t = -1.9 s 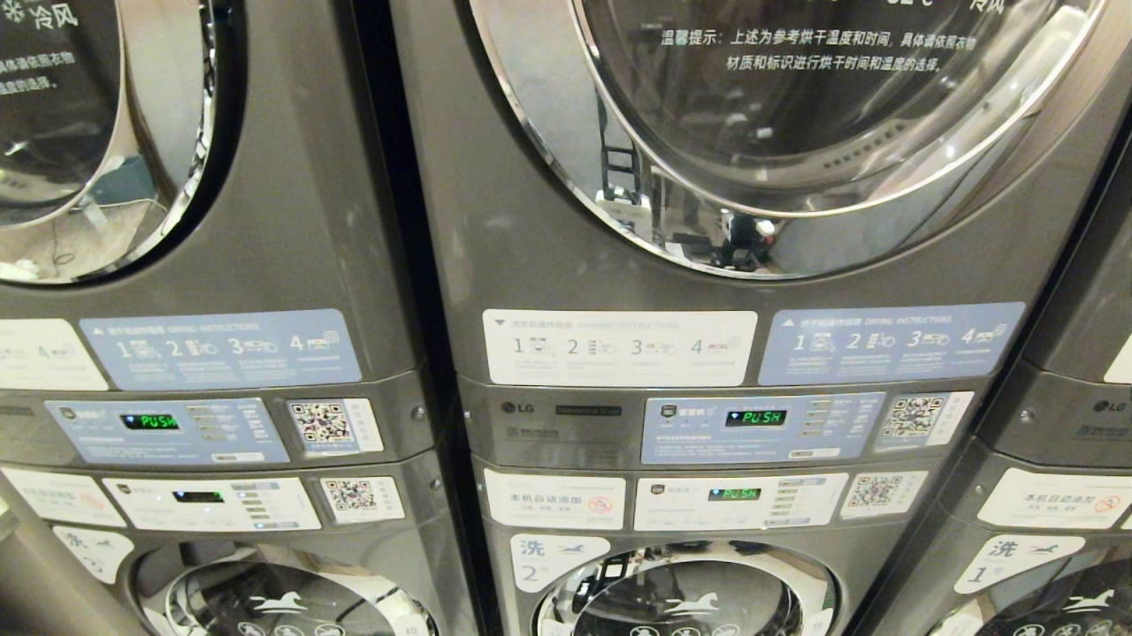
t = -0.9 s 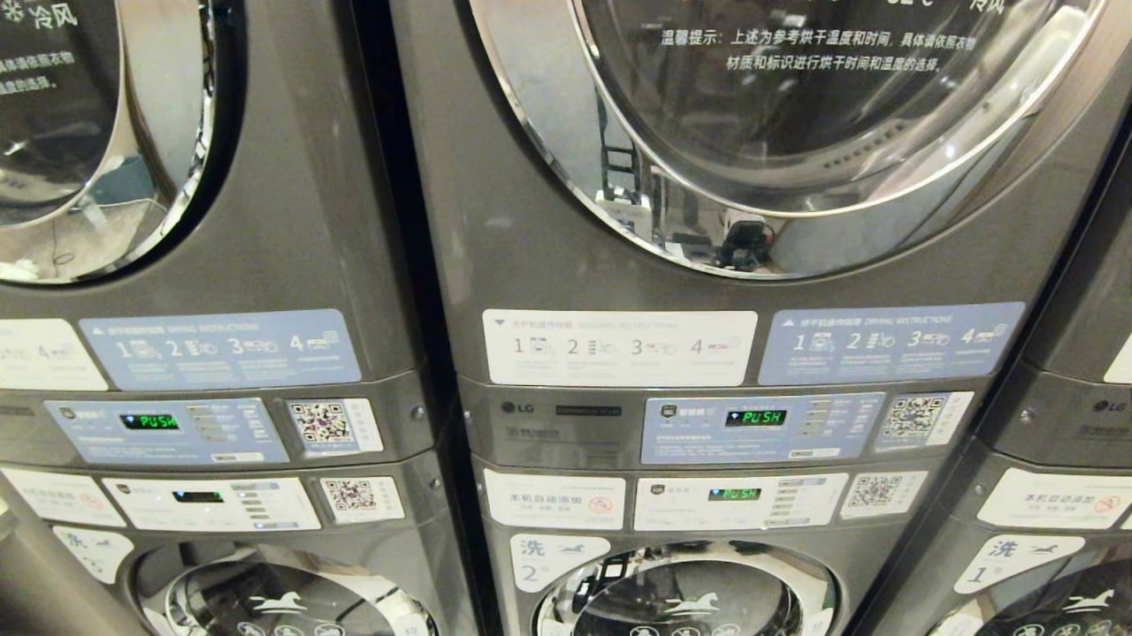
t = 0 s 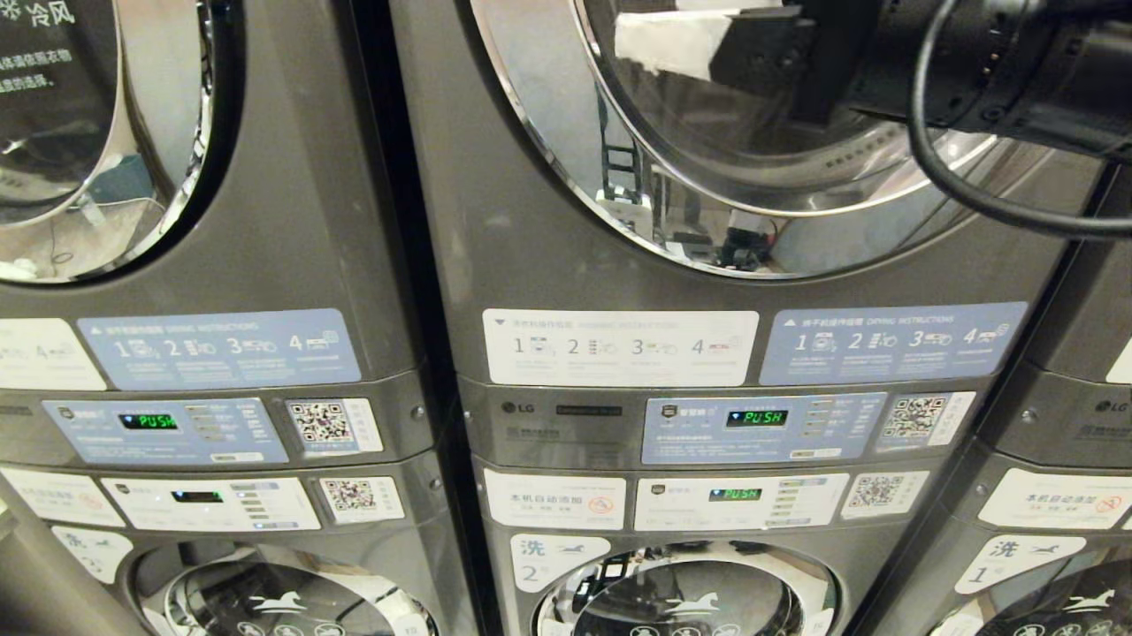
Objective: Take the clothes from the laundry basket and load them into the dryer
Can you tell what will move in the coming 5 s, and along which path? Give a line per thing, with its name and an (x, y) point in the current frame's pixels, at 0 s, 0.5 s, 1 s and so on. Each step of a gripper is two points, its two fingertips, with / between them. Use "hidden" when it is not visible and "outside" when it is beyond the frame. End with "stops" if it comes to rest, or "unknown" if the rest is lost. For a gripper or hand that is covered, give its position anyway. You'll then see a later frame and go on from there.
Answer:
round dryer door with chrome rim: (796, 102) (796, 102) (796, 102) (796, 102) (799, 107) (848, 129) (980, 170) (1097, 190) (1104, 161) (1108, 138) (1109, 124)
black robot gripper: (617, 48)/(619, 25) (506, 8)/(511, 3) (486, 56)/(489, 42) (466, 60)/(470, 44) (453, 38)/(455, 18) (751, 18)/(757, 4) outside outside outside outside outside

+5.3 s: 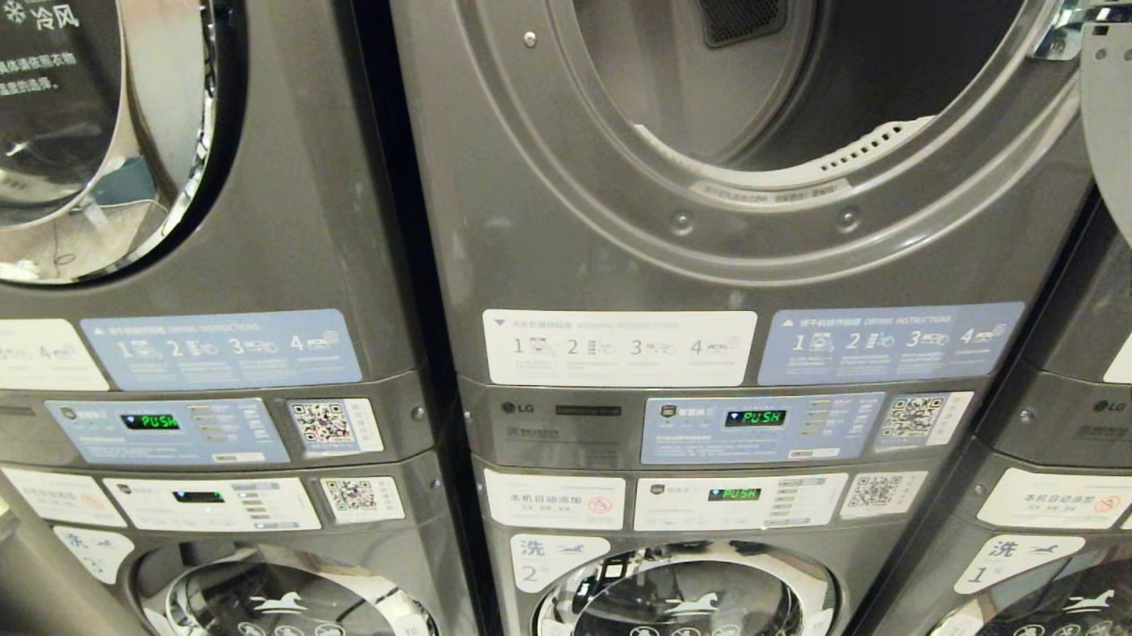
round dryer door with chrome rim: (1111, 115) (1111, 115) (1111, 115) (1111, 115) (1111, 115) (1086, 132) (1039, 163) (994, 192) (963, 211) (948, 221) (939, 210)

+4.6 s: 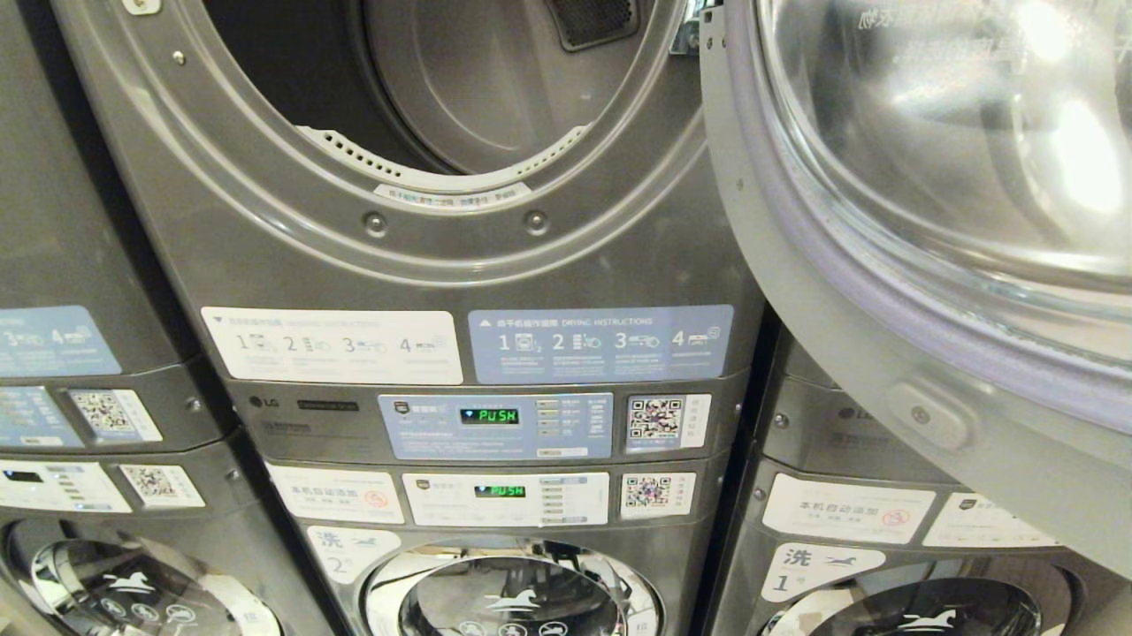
round dryer door with chrome rim: (948, 221) (936, 206) (920, 163) (909, 145) (907, 141) (907, 141) (859, 140) (799, 138) (676, 139) (536, 141) (527, 141)

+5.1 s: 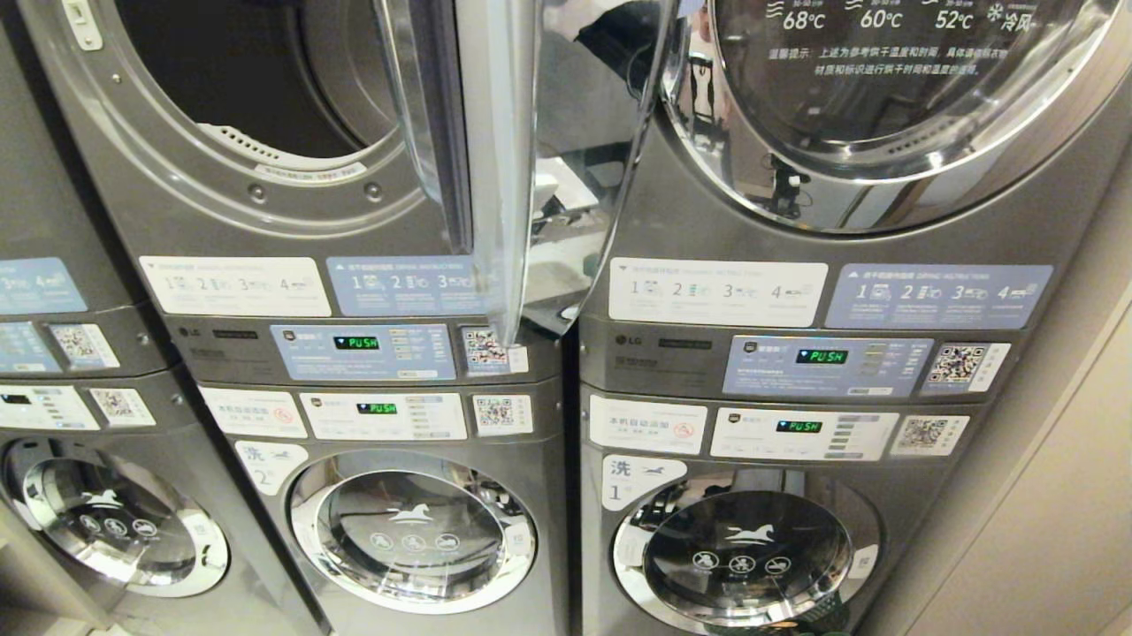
round dryer door with chrome rim: (527, 141) (527, 141) (527, 141) (525, 135) (516, 120) (505, 101) (497, 81) (490, 58) hidden hidden hidden

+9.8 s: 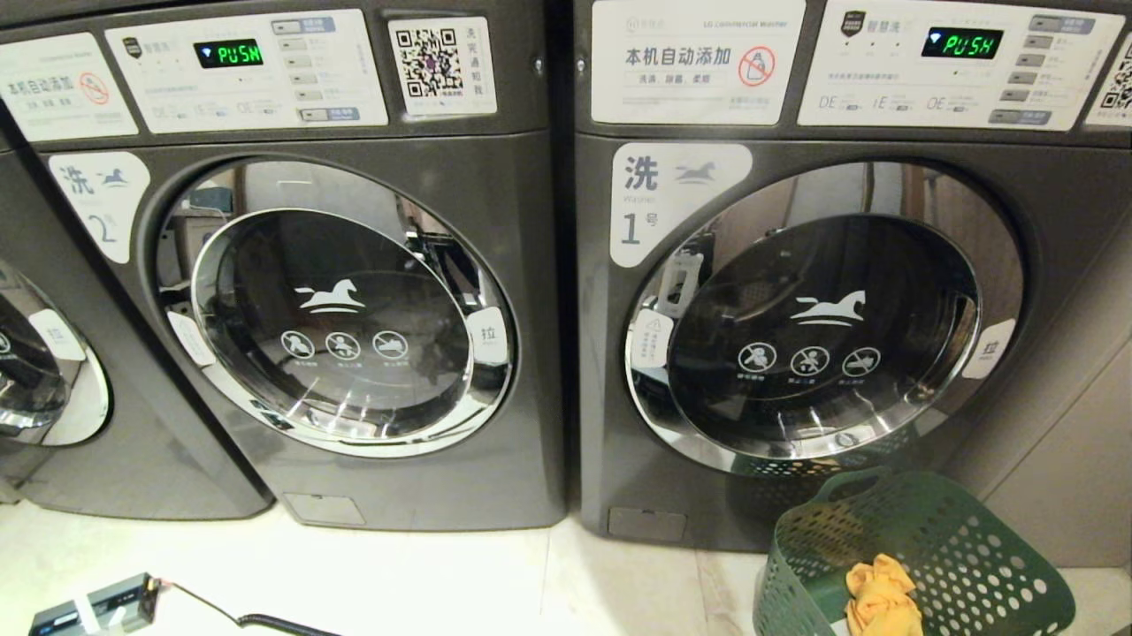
black robot gripper: outside outside outside outside outside outside outside (990, 548)/(998, 510) (971, 536)/(973, 492) (964, 537)/(966, 486) (933, 541)/(947, 487)

